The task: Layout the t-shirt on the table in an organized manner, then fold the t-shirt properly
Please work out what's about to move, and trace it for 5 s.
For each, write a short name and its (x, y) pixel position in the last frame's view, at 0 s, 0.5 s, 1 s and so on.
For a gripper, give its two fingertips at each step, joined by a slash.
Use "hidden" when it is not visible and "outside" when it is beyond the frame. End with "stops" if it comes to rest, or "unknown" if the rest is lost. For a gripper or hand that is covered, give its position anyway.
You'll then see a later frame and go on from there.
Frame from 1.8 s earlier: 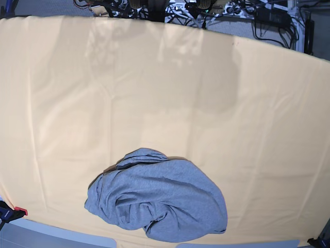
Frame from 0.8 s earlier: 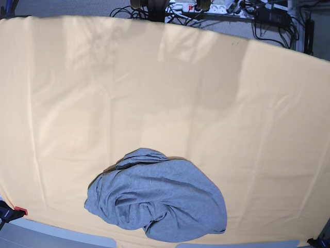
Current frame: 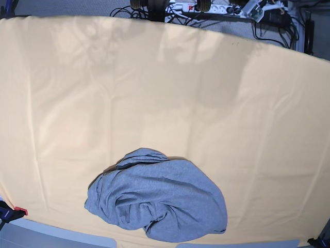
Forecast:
grey-blue t-shirt: (159, 197) (159, 197) (159, 197) (159, 197) (159, 197) (159, 198) (159, 198) (157, 182) (162, 161) (168, 144) (170, 141)
robot's left gripper: outside (237, 48)/(237, 48) (235, 101)/(235, 101) (195, 123)/(195, 123) (147, 159)/(147, 159) (150, 163)/(143, 146) (148, 161)/(148, 160) (147, 134)/(147, 133) (195, 114)/(195, 113) (203, 61)/(203, 60) (205, 60)/(205, 59)
robot's right gripper: outside (49, 38)/(48, 38) (56, 79)/(55, 80) (56, 77)/(55, 78) (64, 69)/(63, 69) (64, 69)/(63, 69) (64, 70)/(63, 70) (66, 71)/(65, 72) (81, 74)/(80, 75) (115, 80)/(104, 88) (134, 94)/(119, 102)

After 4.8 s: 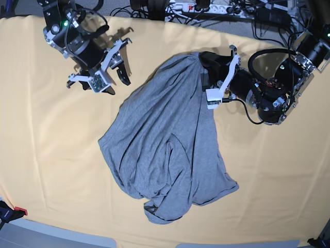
grey-blue t-shirt: (170, 141) (170, 141) (169, 143) (170, 142) (169, 140) (160, 134) (145, 128) (130, 122) (121, 119) stops
robot's left gripper: (203, 59)/(203, 58) (209, 63)/(209, 61) (210, 81)/(207, 64) (205, 71)/(204, 54) (205, 83)/(203, 65) (207, 96)/(206, 77) (217, 110)/(214, 92) (249, 147)/(240, 131) (257, 168)/(243, 160) (234, 161)/(219, 152) (227, 160)/(212, 153)
robot's right gripper: (132, 84)/(117, 93) (123, 107)/(109, 109) (135, 103)/(125, 105) (151, 103)/(140, 107) (149, 104)/(147, 105) (96, 108)/(94, 108) (37, 104)/(34, 104) (20, 80)/(18, 80) (14, 68)/(12, 68) stops

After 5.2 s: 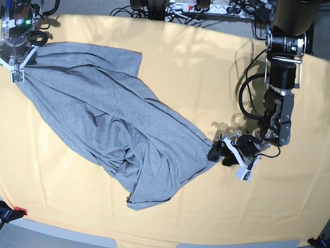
grey-blue t-shirt: (121, 119) (118, 122) (116, 125) (113, 128) (110, 130) (107, 131) (107, 131) (106, 131) (106, 132) stops
robot's left gripper: (222, 158)/(210, 153) (209, 168)/(208, 168) (210, 173)/(209, 173) (211, 176)/(210, 175) (212, 175)/(211, 175) (210, 177)/(209, 176) stops
robot's right gripper: (15, 68)/(13, 68) (23, 74)/(21, 74) (5, 104)/(3, 104) (0, 117)/outside outside (12, 113)/outside (57, 94)/(46, 104) (86, 67)/(77, 76) (96, 63)/(84, 72) (97, 67)/(90, 73) (72, 84)/(71, 85)

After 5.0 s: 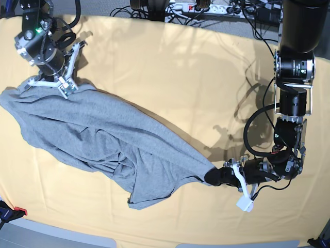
grey-blue t-shirt: (106, 134) (102, 129) (102, 128) (109, 113) (112, 100) (114, 87) (116, 75) (117, 76) (117, 81) stops
robot's left gripper: (210, 179)/(209, 179) (206, 172)/(205, 172) (223, 174)/(222, 173) (229, 115)/(229, 113) (239, 55)/(238, 54) (236, 17)/(235, 16) outside (237, 38)/(234, 10) (271, 130)/(254, 112) (252, 148)/(241, 144) (205, 148)/(192, 145)
robot's right gripper: (72, 84)/(71, 85) (46, 55)/(45, 56) (32, 37)/(30, 38) (39, 22)/(38, 23) (42, 1)/(41, 2) outside outside outside/(19, 7) (19, 14)/(1, 26) (19, 19)/(1, 31) (18, 23)/(0, 34)

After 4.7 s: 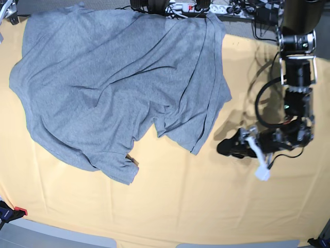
grey-blue t-shirt: (117, 81) (117, 81) (122, 85) (125, 85) (126, 85) (126, 85) (126, 85) (126, 86) (125, 89) (130, 98) (133, 109)
robot's left gripper: (233, 153)/(220, 149) (191, 143)/(180, 139) (206, 159)/(206, 159) (221, 156)/(220, 156) (220, 144)/(220, 143) (220, 143)/(220, 143) (219, 144)/(219, 144) (219, 144)/(219, 144) (220, 146)/(219, 146) (225, 187)/(224, 187) (233, 209)/(232, 209)
robot's right gripper: (18, 23)/(0, 34) (18, 23)/(0, 34) (14, 58)/outside (27, 108)/(9, 114) (40, 153)/(29, 153) (55, 154)/(44, 152) (72, 156)/(60, 156) (66, 162)/(65, 162) (42, 168)/(41, 168) (27, 175)/(27, 175) (25, 184)/(25, 184)

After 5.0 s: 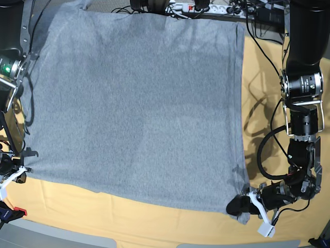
grey-blue t-shirt: (133, 109) (130, 104) (127, 101) (127, 101) (127, 101) (127, 101) (127, 101) (127, 101) (126, 101) (125, 100) (122, 97)
robot's left gripper: (233, 209)/(232, 209) (241, 205)/(228, 201) (243, 194)/(228, 190) (248, 164)/(239, 161) (250, 164)/(241, 161) (254, 164)/(245, 161) stops
robot's right gripper: (25, 184)/(25, 184) (27, 183)/(14, 179) (29, 174)/(16, 172) (23, 148)/(13, 147) (12, 105)/(2, 107) (26, 63)/(19, 63) (31, 58)/(23, 56) (26, 55)/(26, 55) (15, 55)/(14, 54) (19, 42)/(19, 42) (20, 27)/(19, 27)

